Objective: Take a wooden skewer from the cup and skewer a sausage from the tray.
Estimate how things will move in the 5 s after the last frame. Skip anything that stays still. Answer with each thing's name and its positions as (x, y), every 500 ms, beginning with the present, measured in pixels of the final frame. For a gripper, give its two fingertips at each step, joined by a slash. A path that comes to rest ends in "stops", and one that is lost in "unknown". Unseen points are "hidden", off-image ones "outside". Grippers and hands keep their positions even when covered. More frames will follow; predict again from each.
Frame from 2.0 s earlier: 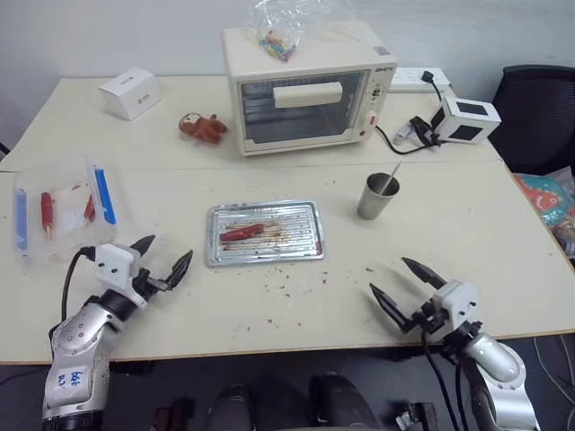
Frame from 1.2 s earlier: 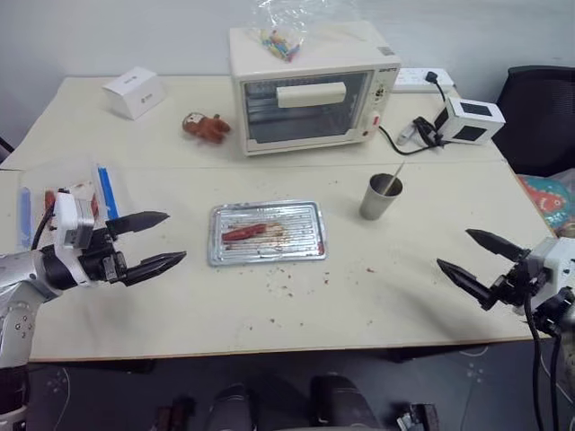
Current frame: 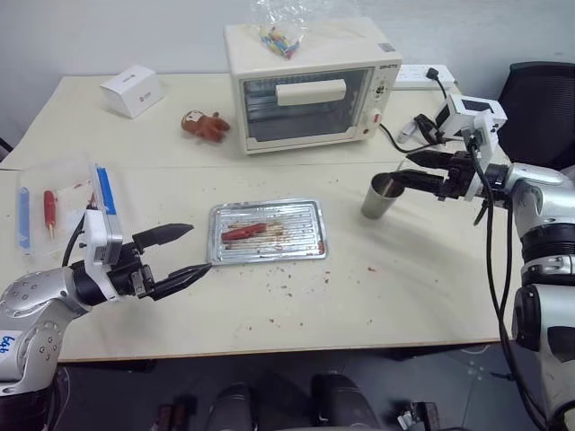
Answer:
wooden skewer: (388, 186) (382, 184) (382, 184) (388, 89) (288, 148) (283, 161) (241, 174) (159, 212) (128, 233) (139, 231) (147, 229)
red sausage: (244, 232) (239, 233) (239, 233) (238, 233) (244, 232) (243, 232) (243, 232) (241, 232) (238, 233) (234, 234) (230, 238)
left gripper: (194, 227)/(212, 265) (197, 220)/(217, 259) (198, 220)/(217, 259) (225, 190)/(250, 231) (257, 144)/(295, 183) (269, 150)/(287, 166) (240, 172)/(247, 177) (159, 211)/(165, 215) (130, 233)/(136, 236) (139, 231)/(145, 234) (146, 229)/(152, 233)
right gripper: (405, 156)/(389, 174) (395, 161)/(379, 174) (385, 157)/(383, 161) (416, 34)/(411, 39) (316, 99)/(311, 102) (306, 118)/(301, 120) (325, 152)/(320, 167) (338, 205)/(333, 241) (300, 212)/(297, 248) (260, 222)/(257, 247) (235, 231)/(232, 244)

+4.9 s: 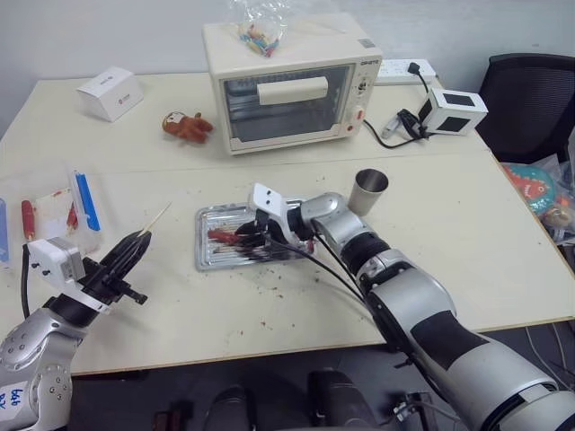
wooden skewer: (146, 230) (151, 227) (177, 235) (215, 248) (231, 253) (230, 252) (230, 252) (232, 253) (231, 252) (230, 251) (236, 251)
red sausage: (231, 238) (229, 239) (247, 240) (279, 238) (289, 241) stops
left gripper: (145, 230)/(151, 233) (151, 228)/(156, 230) (172, 235)/(177, 239) (199, 250)/(204, 256) (213, 255)/(218, 261) (217, 253)/(221, 260) (216, 253)/(220, 260) (219, 254)/(224, 260) (218, 253)/(223, 259) (217, 251)/(221, 258) (225, 250)/(229, 256)
right gripper: (235, 231)/(232, 244) (234, 234)/(232, 244) (254, 234)/(253, 244) (288, 232)/(289, 241) (299, 233)/(301, 242) stops

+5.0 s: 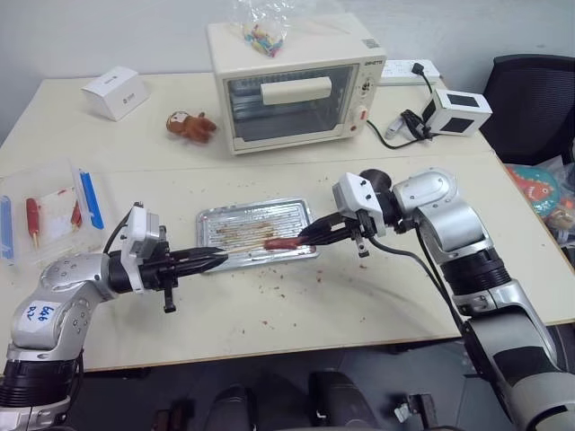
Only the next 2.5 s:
wooden skewer: (236, 251) (248, 250) (250, 246) (210, 229) (133, 206) (49, 182)
red sausage: (287, 242) (276, 243) (273, 240) (233, 217) (146, 191) (50, 166)
left gripper: (225, 250)/(229, 256) (235, 248)/(240, 254) (239, 245)/(243, 252) (199, 232)/(205, 238) (126, 211)/(132, 214) (47, 189)/(53, 189)
right gripper: (297, 235)/(299, 244) (287, 235)/(289, 243) (286, 232)/(290, 248) (327, 209)/(328, 252) (347, 193)/(338, 243) (360, 179)/(340, 231)

